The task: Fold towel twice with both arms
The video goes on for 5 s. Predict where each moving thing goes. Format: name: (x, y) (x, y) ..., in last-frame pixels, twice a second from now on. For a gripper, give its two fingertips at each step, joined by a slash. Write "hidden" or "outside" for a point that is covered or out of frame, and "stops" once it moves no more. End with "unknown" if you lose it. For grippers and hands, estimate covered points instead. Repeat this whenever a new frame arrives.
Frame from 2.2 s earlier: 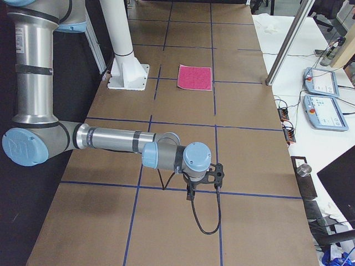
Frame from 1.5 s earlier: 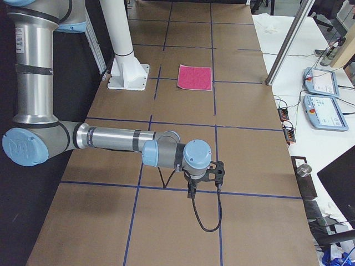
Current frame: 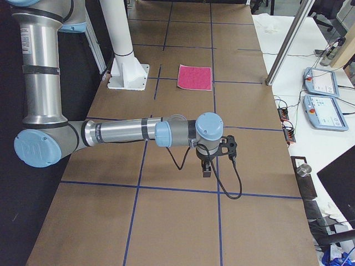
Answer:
robot's left gripper: outside/(204, 3) (204, 14)/(204, 19) (195, 35)/(197, 41) (184, 52)/(187, 58) (182, 62)/(184, 67) (180, 65)/(182, 68) stops
robot's right gripper: (203, 153)/(205, 173) (206, 144)/(209, 162) (209, 121)/(209, 138) (205, 103)/(204, 118) (203, 89)/(201, 102) (202, 84)/(199, 97) (201, 82)/(198, 95) (200, 82)/(197, 95) (197, 82)/(194, 95) (190, 78)/(186, 89) (183, 79)/(180, 88)

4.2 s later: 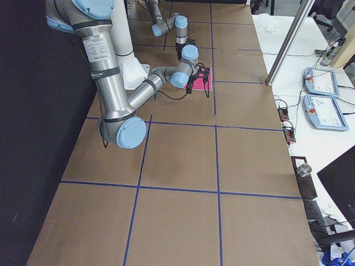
pink and grey towel: (195, 78) (195, 78) (195, 78) (195, 78) (195, 78) (196, 78) (198, 78) (200, 78) (203, 78) stops
robot's left gripper: (181, 66)/(181, 66) (181, 66)/(181, 66) (181, 66)/(181, 66) (181, 66)/(181, 66) (181, 66)/(181, 66) (183, 65)/(183, 65) (187, 64)/(187, 64) (193, 65)/(193, 65) (201, 67)/(201, 67) (204, 67)/(204, 67) (205, 67)/(205, 67)
robot's right gripper: (194, 81)/(190, 93) (187, 78)/(183, 88) (181, 81)/(178, 89) (179, 84)/(177, 90) (178, 87)/(178, 88) (179, 86)/(179, 86) (185, 83)/(185, 83) (194, 80)/(194, 80) (203, 84)/(203, 84) (209, 84)/(209, 84) (212, 85)/(212, 85)

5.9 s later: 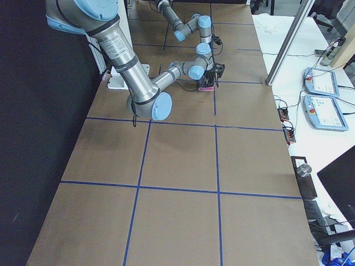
robot's left gripper: (207, 66)/(207, 66) (206, 61)/(211, 66) (201, 61)/(207, 66) (198, 64)/(204, 68) (197, 65)/(202, 69) (196, 67)/(200, 70) (197, 68)/(197, 68) (198, 66)/(198, 66) (203, 73)/(204, 73) (207, 82)/(208, 82) (203, 88)/(204, 88)
robot's right gripper: (212, 85)/(212, 86) (214, 80)/(211, 87) (220, 79)/(215, 89) (220, 82)/(217, 92) (220, 86)/(217, 97) (220, 87)/(217, 97) (220, 87)/(217, 98) (217, 90)/(215, 101) (208, 95)/(206, 107) (202, 107)/(201, 120) (202, 110)/(201, 122)

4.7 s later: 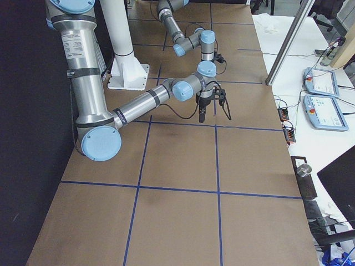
robot's left gripper: (206, 85)/(206, 85) (202, 87)/(204, 90) (203, 79)/(209, 84) (204, 54)/(211, 58) (206, 27)/(209, 31) (204, 6)/(206, 10) outside/(199, 2) outside/(196, 1) stops
robot's right gripper: (202, 109)/(201, 122) (202, 110)/(201, 122) (203, 111)/(202, 124) (204, 122)/(204, 136) (198, 147)/(201, 165) (189, 173)/(192, 194) (184, 176)/(186, 197) (183, 176)/(185, 197) (182, 177)/(183, 198) (184, 175)/(182, 196) (187, 172)/(185, 193)

